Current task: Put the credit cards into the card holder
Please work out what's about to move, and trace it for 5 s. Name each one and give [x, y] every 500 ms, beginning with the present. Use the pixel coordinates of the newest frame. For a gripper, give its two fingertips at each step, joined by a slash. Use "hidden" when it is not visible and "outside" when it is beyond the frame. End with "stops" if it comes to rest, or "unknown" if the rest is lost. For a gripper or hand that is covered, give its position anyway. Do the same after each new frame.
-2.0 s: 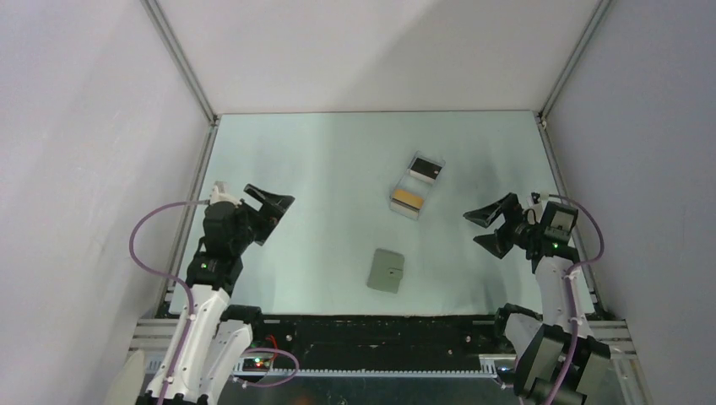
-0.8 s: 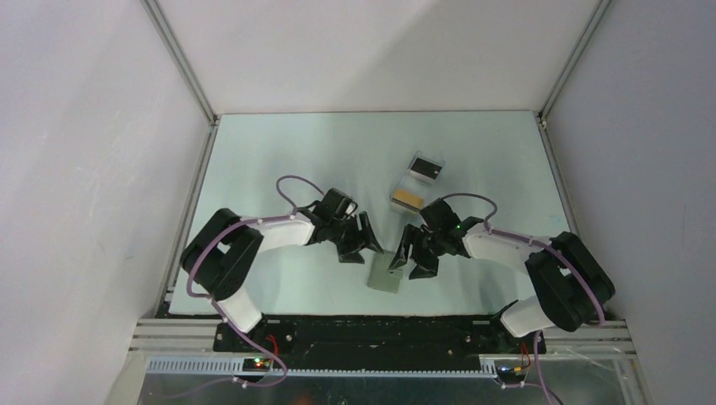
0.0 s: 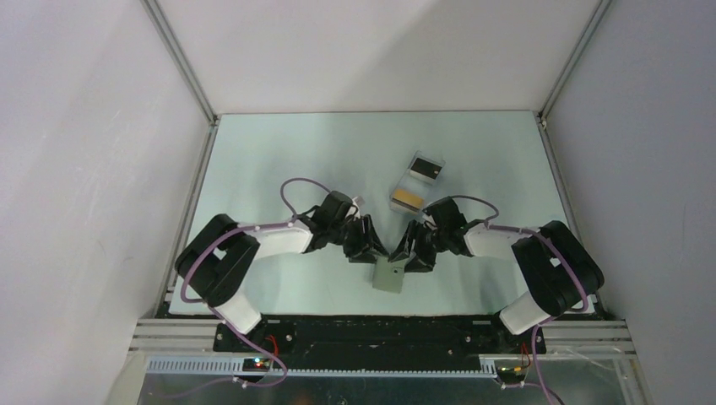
green card holder: [389, 273] [386, 270] [383, 261] [379, 249] [378, 244] [377, 243] [377, 241] [378, 240] [375, 251] stops
robot's left gripper: [378, 261]/[389, 255] [383, 262]/[387, 260] [380, 253]/[380, 253] [376, 234]/[376, 234] [375, 236]/[375, 236] [374, 236]/[374, 236] [374, 230]/[374, 230] [374, 233]/[374, 233] [372, 243]/[372, 242] stops
robot's right gripper: [389, 260]/[402, 269] [384, 249]/[393, 256] [389, 242]/[405, 248] [384, 243]/[400, 238] [378, 243]/[397, 231] [376, 243]/[395, 230] [384, 229]/[396, 222] [412, 209]/[424, 205] [419, 209]/[435, 205] [381, 253]/[397, 242] [387, 247]/[400, 241]

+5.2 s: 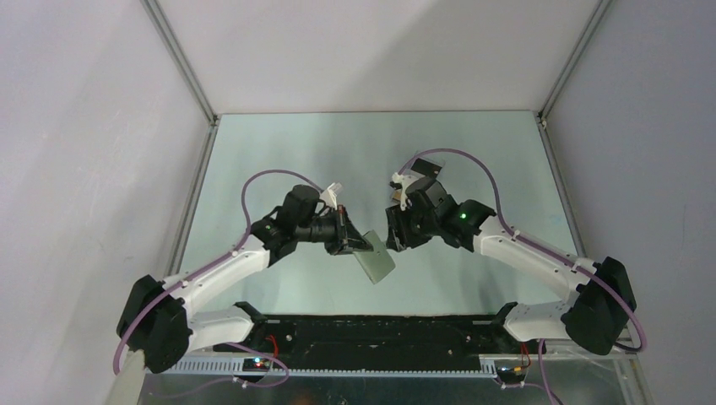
green card holder: [374, 256] [374, 257] [374, 257] [374, 257] [373, 256] [373, 255] [373, 255] [377, 257] [385, 259] [386, 271] [385, 279]
robot's left gripper: [371, 249]/[372, 248] [372, 249]/[372, 249] [372, 249]/[372, 249] [372, 249]/[372, 249] [371, 247]/[371, 247] [371, 247]/[371, 247] [371, 248]/[371, 248] [356, 247]/[375, 241] [341, 231]/[363, 238] [349, 239]/[364, 262] [370, 237]/[373, 273]
robot's right gripper: [388, 245]/[401, 240] [384, 243]/[389, 241] [385, 247]/[392, 243] [390, 246]/[390, 246] [394, 238]/[397, 237] [387, 245]/[394, 241] [386, 247]/[389, 245] [391, 239]/[391, 239] [391, 246]/[391, 246] [392, 262]/[392, 262] [392, 270]/[392, 270]

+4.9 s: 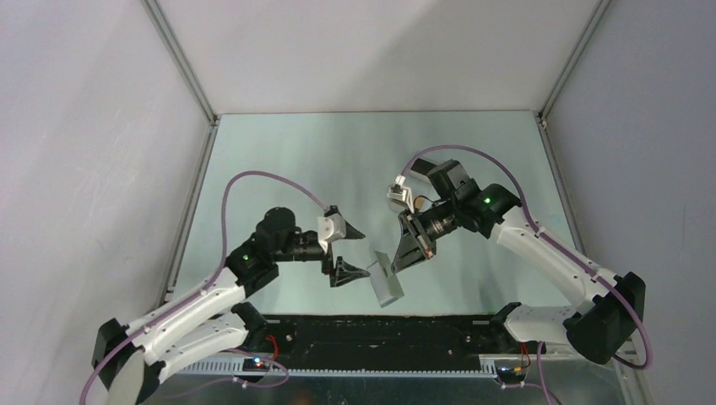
green card holder: [385, 279] [384, 282] [394, 281] [393, 251] [397, 246] [391, 240] [393, 229] [395, 219] [398, 218] stops
robot's left gripper: [365, 237]/[370, 271] [391, 247]/[386, 279] [389, 264]/[389, 264] [380, 238]/[380, 238] [382, 233]/[382, 233] [375, 213]/[384, 232] [355, 214]/[370, 237] [363, 216]/[376, 239] [365, 215]/[377, 239] [371, 210]/[382, 232] [368, 217]/[378, 239]
robot's right gripper: [392, 269]/[392, 269] [391, 271]/[391, 271] [390, 267]/[392, 262] [408, 240]/[422, 222] [398, 240]/[408, 226] [393, 241]/[393, 241] [398, 222]/[398, 222] [400, 220]/[400, 220] stops

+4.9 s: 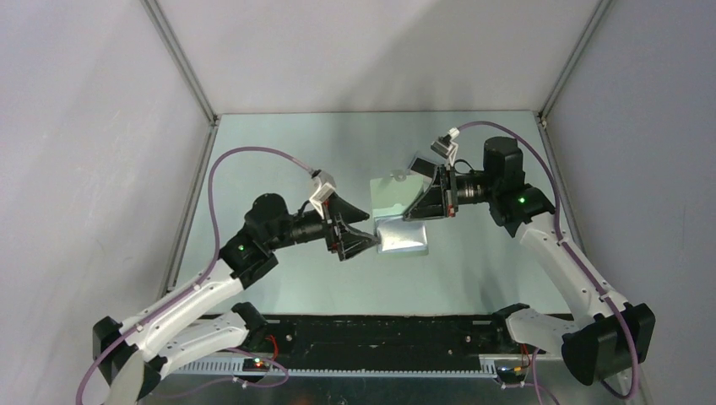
robot's left gripper: [369, 215]/[380, 237] [370, 218]/[381, 239] [373, 213]/[383, 234] [376, 206]/[386, 227] [366, 190]/[377, 207] [357, 203]/[368, 222] [369, 223]/[378, 241] [372, 221]/[381, 237] [373, 209]/[383, 227] [373, 205]/[380, 226] [379, 208]/[384, 221]
robot's right gripper: [404, 216]/[404, 216] [405, 215]/[405, 215] [404, 215]/[404, 215] [401, 220]/[401, 220] [400, 231]/[400, 231] [400, 223]/[400, 223] [401, 214]/[401, 214] [401, 215]/[401, 215] [399, 220]/[399, 220] stops

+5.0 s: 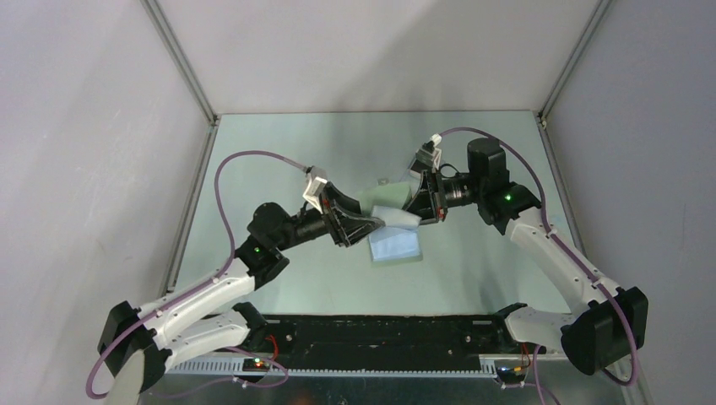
green card holder: [392, 223] [388, 217] [375, 206] [381, 211] [384, 210] [386, 199] [390, 201] [390, 196] [386, 183] [382, 170] [381, 172]
robot's left gripper: [379, 209]/[384, 220] [385, 214]/[385, 214] [368, 203]/[368, 203] [377, 209]/[377, 209] [378, 207]/[378, 207] [378, 190]/[378, 190] [384, 193]/[384, 193] [380, 184]/[381, 186] [354, 184]/[359, 183] [365, 191]/[372, 186] [377, 186]/[377, 186]
robot's right gripper: [395, 224]/[395, 224] [396, 211]/[398, 215] [417, 201]/[419, 204] [403, 206]/[403, 207] [401, 210]/[402, 209] [422, 217]/[425, 206] [404, 214]/[405, 204] [395, 203]/[395, 203] [390, 187]/[390, 187] [387, 178]/[387, 178] [386, 177]/[386, 179]

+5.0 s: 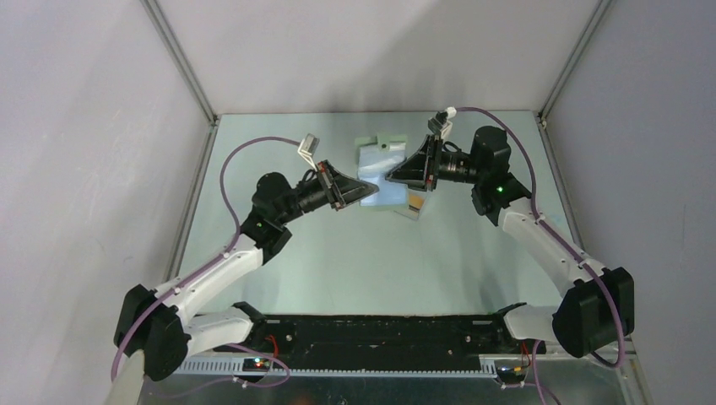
green card holder: [381, 172] [386, 198] [377, 212] [367, 230] [359, 249] [352, 254] stops
robot's left gripper: [378, 187]/[378, 187] [380, 211]/[380, 211] [370, 226]/[370, 226] [356, 242]/[356, 242] [351, 258]/[352, 257] [321, 244]/[345, 245] [314, 218]/[342, 220] [360, 195]/[386, 185] [387, 193]/[402, 185] [398, 192]/[398, 192] [397, 198]/[397, 198]
robot's right gripper: [386, 176]/[386, 179] [392, 179]/[392, 179] [388, 198]/[388, 198] [405, 190]/[413, 203] [417, 209]/[433, 218] [413, 215]/[432, 222] [412, 186]/[430, 192] [429, 177]/[448, 184] [441, 176]/[460, 184] [442, 180]/[460, 189] [442, 183]/[461, 191]

